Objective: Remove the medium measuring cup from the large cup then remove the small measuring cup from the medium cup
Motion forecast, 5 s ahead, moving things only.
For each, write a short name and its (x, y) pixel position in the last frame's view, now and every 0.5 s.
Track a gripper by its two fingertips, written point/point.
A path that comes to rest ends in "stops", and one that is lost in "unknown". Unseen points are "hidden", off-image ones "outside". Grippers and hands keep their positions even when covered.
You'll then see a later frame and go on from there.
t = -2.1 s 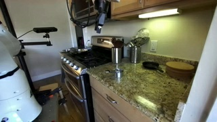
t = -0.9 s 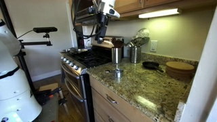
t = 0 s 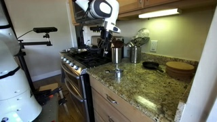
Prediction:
gripper: (105, 57)/(100, 54) (111, 63)/(105, 59) (111, 68)/(106, 64) (113, 71)/(107, 67) (115, 73)/(108, 69) (115, 73)/(108, 69) (115, 73)/(108, 69) (115, 72)/(108, 69) (114, 74)/(109, 71) stops

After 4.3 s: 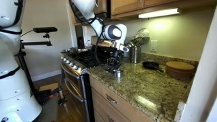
gripper: (113, 74)/(110, 72) (113, 74)/(110, 73) (116, 73)/(110, 70) (118, 71)/(110, 68) (116, 73)/(112, 71) (115, 73)/(113, 72) (115, 73)/(113, 72) (116, 73)/(114, 72) (117, 72)/(115, 71) stops

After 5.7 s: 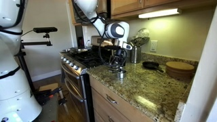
medium steel measuring cup: (120, 72) (120, 72) (120, 72) (120, 72) (121, 71) (122, 70) (125, 69) (129, 69) (131, 70) (133, 73) (134, 76)
small steel measuring cup: (120, 71) (120, 71) (120, 71) (120, 71) (121, 70) (122, 69) (125, 68) (129, 67) (131, 69) (133, 72) (134, 75)
gripper: (120, 72)/(112, 69) (119, 74)/(112, 71) (116, 75)/(113, 73) (116, 75)/(113, 74) (117, 72)/(115, 71) (118, 70)/(116, 69) (121, 69)/(119, 68) (124, 69)/(122, 68) (126, 70)/(124, 69) (127, 72)/(126, 71) (128, 76)/(127, 75)

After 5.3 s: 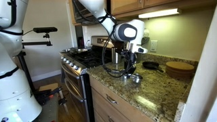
small steel measuring cup: (135, 77) (134, 78) (133, 79) (134, 79) (134, 79) (135, 79) (135, 78) (135, 77) (135, 75) (136, 73) (137, 72)
gripper: (128, 78)/(127, 77) (128, 79)/(126, 78) (128, 80)/(125, 76) (129, 80)/(124, 74) (127, 81)/(124, 77) (125, 81)/(124, 79) (125, 80)/(124, 79) (126, 79)/(125, 77) (127, 78)/(125, 76) (127, 77)/(126, 76) (128, 74)/(126, 73)

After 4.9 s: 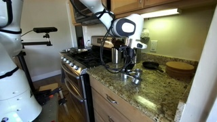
medium steel measuring cup: (135, 79) (135, 79) (133, 78) (130, 77) (127, 77) (127, 77) (129, 78) (132, 78) (135, 79) (134, 80) (133, 81)
small steel measuring cup: (137, 72) (136, 71) (134, 70) (130, 68) (126, 68) (126, 68) (128, 69) (134, 69) (140, 71) (140, 74) (139, 78)
gripper: (128, 74)/(126, 73) (127, 73)/(126, 72) (126, 72)/(125, 71) (124, 70)/(122, 69) (120, 70)/(118, 68) (118, 69)/(116, 68) (121, 70)/(119, 69) (127, 71)/(125, 70) (131, 72)/(129, 71) (130, 75)/(129, 73) (126, 79)/(126, 77)

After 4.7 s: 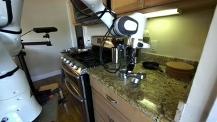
small steel measuring cup: (140, 76) (138, 80) (139, 82) (141, 83) (143, 83) (145, 84) (146, 87) (145, 90) stops
gripper: (129, 76)/(128, 75) (126, 80)/(126, 78) (127, 81)/(127, 80) (128, 82)/(128, 80) (131, 83)/(131, 81) (133, 83)/(133, 81) (134, 86)/(134, 84) (134, 88)/(134, 86) (135, 88)/(135, 82) (135, 83)/(135, 77) (135, 84)/(135, 77)

